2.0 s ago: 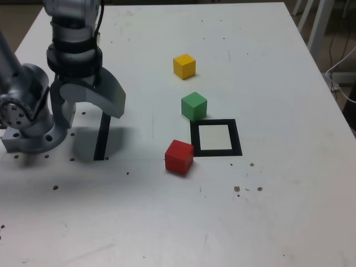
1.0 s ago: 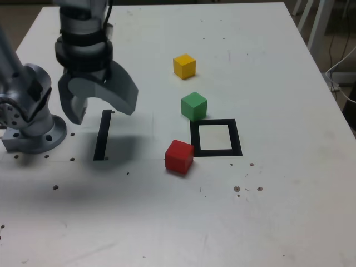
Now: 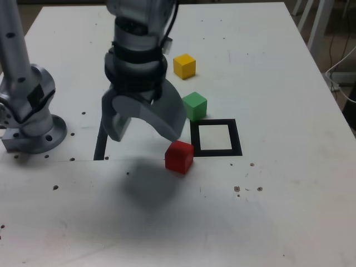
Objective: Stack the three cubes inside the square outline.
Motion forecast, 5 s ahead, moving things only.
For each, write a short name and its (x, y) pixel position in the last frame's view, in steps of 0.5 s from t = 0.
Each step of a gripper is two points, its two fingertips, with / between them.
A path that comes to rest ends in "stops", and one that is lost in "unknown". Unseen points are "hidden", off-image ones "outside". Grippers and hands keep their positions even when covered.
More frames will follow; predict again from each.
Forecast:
red cube: (179, 157) (179, 157) (179, 157) (179, 157) (177, 157) (177, 155) (186, 149) (203, 140) (214, 133) stops
gripper: (177, 148)/(125, 132) (190, 164)/(140, 145) (198, 173)/(150, 153) (193, 174)/(158, 159) (178, 167)/(163, 160) (177, 167)/(162, 161) (196, 162)/(180, 156) (214, 158)/(199, 154) (218, 141)/(204, 139) (243, 145)/(204, 138) (245, 143)/(199, 135)

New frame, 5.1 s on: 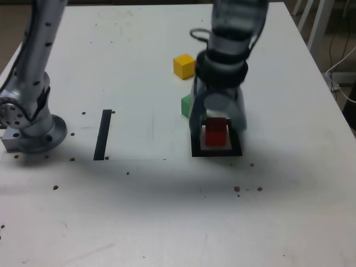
yellow cube: (184, 66) (184, 66) (184, 66) (184, 66) (184, 66) (184, 66) (183, 66) (187, 60) (198, 63) (205, 82) (208, 98)
gripper: (245, 135)/(199, 128) (226, 86)/(180, 82) (207, 59)/(167, 60) (202, 68)/(166, 67) (204, 76)/(172, 75) (185, 79)/(174, 78) (184, 78)/(174, 77) (190, 71)/(180, 70) (201, 75)/(189, 73) (208, 97)/(194, 94) (208, 115)/(194, 111)

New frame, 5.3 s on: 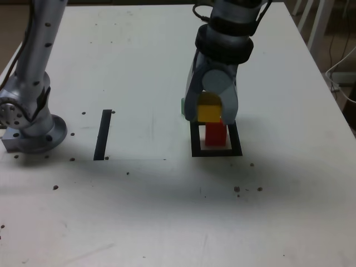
yellow cube: (210, 107) (215, 112) (217, 113) (218, 115) stops
gripper: (211, 121)/(198, 118) (217, 127)/(204, 123) (219, 128)/(205, 124) (248, 135)/(204, 124) (249, 119)/(201, 108) (224, 81)/(178, 74) (212, 86)/(173, 86) (210, 103)/(173, 105) (202, 112)/(176, 112) (189, 114)/(179, 114) (190, 113)/(180, 113)

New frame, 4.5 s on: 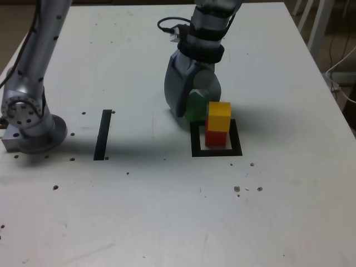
green cube: (194, 106) (192, 105) (196, 82) (205, 74) (212, 78) (217, 90) (219, 96) (219, 99) stops
gripper: (189, 114)/(179, 114) (190, 112)/(180, 112) (196, 86)/(185, 85) (205, 80)/(193, 79) (215, 84)/(202, 82) (220, 97)/(207, 94) (221, 104)/(208, 101) (252, 113)/(205, 101) (251, 114)/(202, 101) (223, 84)/(172, 74) (172, 93)/(121, 84)

